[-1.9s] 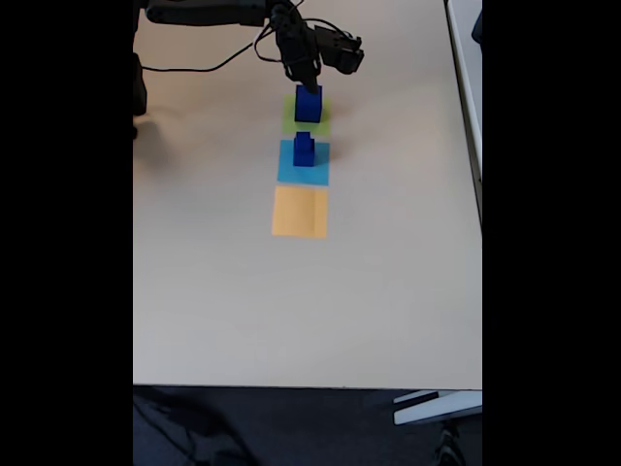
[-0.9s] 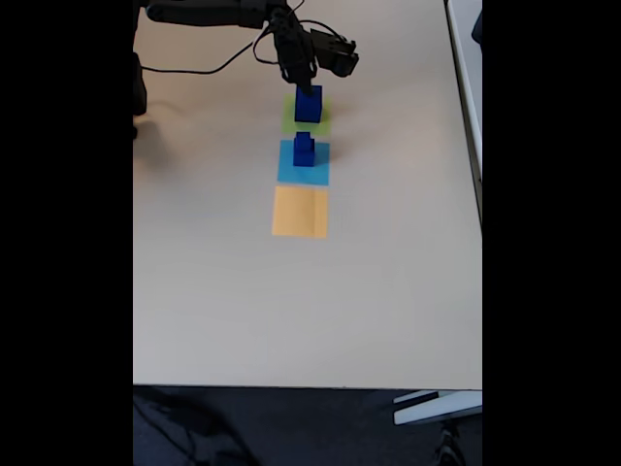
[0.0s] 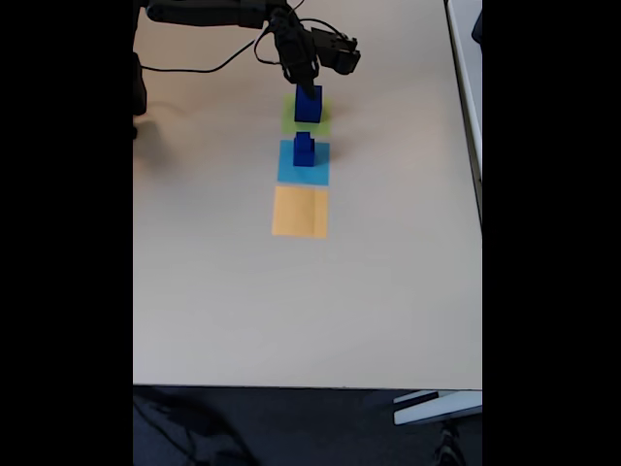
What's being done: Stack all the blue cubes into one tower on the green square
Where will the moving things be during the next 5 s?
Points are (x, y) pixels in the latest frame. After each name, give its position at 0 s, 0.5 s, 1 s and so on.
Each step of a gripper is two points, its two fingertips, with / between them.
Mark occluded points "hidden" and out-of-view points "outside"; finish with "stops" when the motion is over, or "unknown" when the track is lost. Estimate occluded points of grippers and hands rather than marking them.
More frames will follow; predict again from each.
small blue cube: (303, 141) (303, 141) (303, 141) (303, 141) (303, 141) (303, 141) (303, 141) (303, 141) (303, 141) (304, 141) (305, 165)
gripper: (315, 90)/(316, 97) (346, 63)/(348, 70) (328, 101)/(331, 118) (311, 123)/(314, 141) (308, 126)/(311, 144) (304, 132)/(307, 149) (306, 136)/(309, 152) (308, 139)/(311, 155) (308, 137)/(310, 145) (309, 138)/(310, 145) (309, 159)/(310, 167)

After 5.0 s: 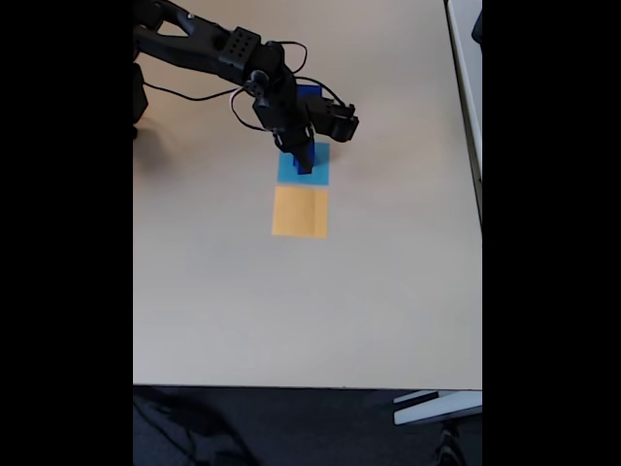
small blue cube: (305, 165) (303, 193) (303, 203) stops
gripper: (309, 159)/(310, 167) (308, 188)/(309, 196) (308, 199)/(309, 207) (309, 199)/(309, 206) (309, 199)/(309, 207) (308, 199)/(308, 207) (307, 199)/(307, 209) (306, 200)/(306, 213) (304, 198)/(303, 215) (311, 178)/(311, 198) (342, 82)/(345, 101)

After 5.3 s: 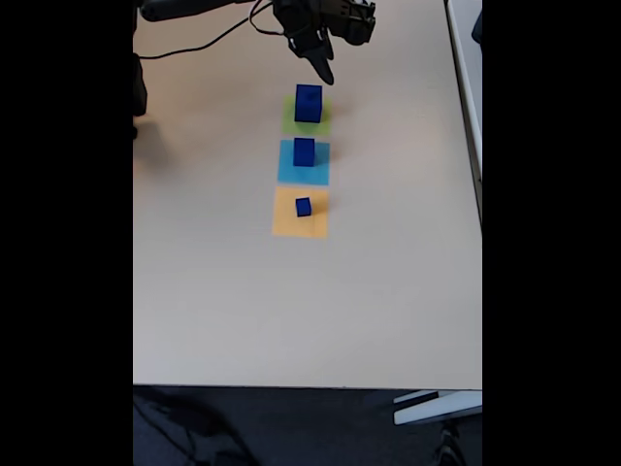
tiny blue cube: (310, 95) (310, 95) (310, 95) (310, 95) (310, 95) (310, 95) (310, 95) (311, 95) (312, 96) (312, 96) (320, 107)
gripper: (334, 63)/(333, 83) (327, 78)/(325, 97) (325, 76)/(324, 93) (324, 78)/(323, 95) (318, 88)/(318, 103) (318, 90)/(318, 102) (318, 89)/(319, 100) (313, 91)/(314, 101) (312, 90)/(313, 95) (313, 93)/(313, 96) (321, 103)/(321, 106)

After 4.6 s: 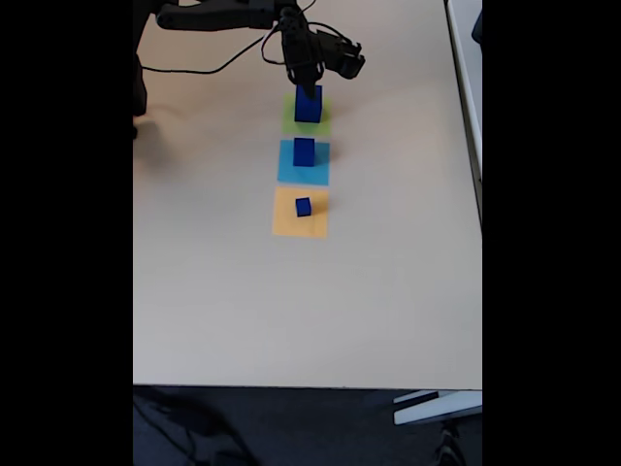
tiny blue cube: (312, 96) (320, 113) (316, 153) (307, 180) (306, 191) (305, 202) stops
gripper: (315, 92)/(315, 95) (321, 110)/(321, 113) (316, 148)/(316, 151) (308, 174)/(309, 176) (306, 190)/(306, 193) stops

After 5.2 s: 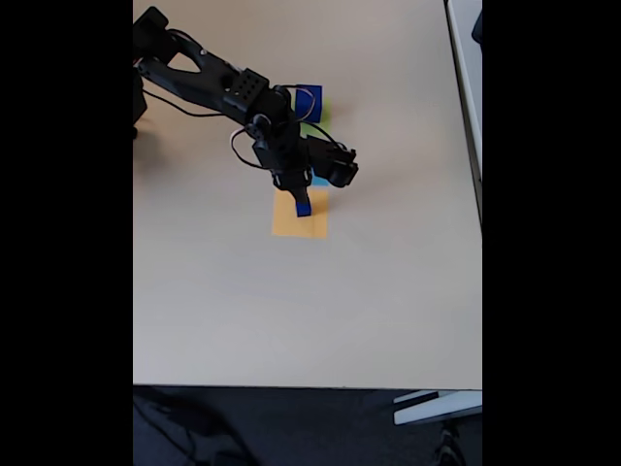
gripper: (306, 196)/(307, 199) (305, 199)/(305, 201) (305, 199)/(305, 201) (305, 199)/(305, 202) (305, 199)/(305, 203) (310, 194)/(311, 201) (327, 185)/(328, 200) (354, 116)/(356, 133) (332, 130)/(333, 152) (319, 135)/(320, 158) (309, 144)/(309, 166)

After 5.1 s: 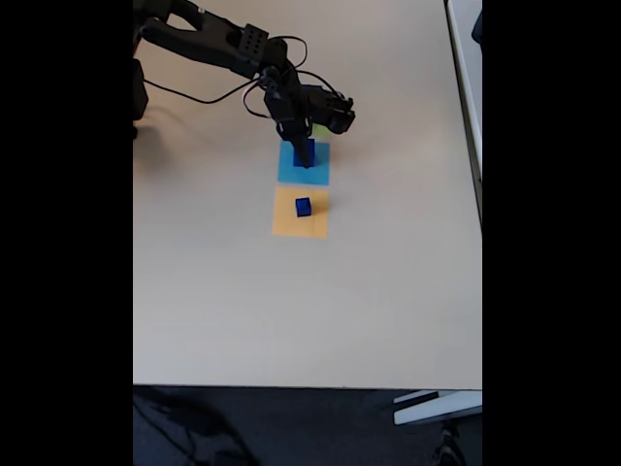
medium blue cube: (304, 152) (305, 150) (314, 140) (328, 105) (328, 70) (320, 74) (317, 78) (312, 81) (312, 83) stops
gripper: (308, 144)/(309, 166) (306, 143)/(307, 156) (312, 136)/(313, 148) (332, 96)/(333, 109) (330, 64)/(331, 77) (323, 69)/(323, 81) (320, 71)/(320, 83) (314, 73)/(315, 85) (314, 78)/(314, 90) stops

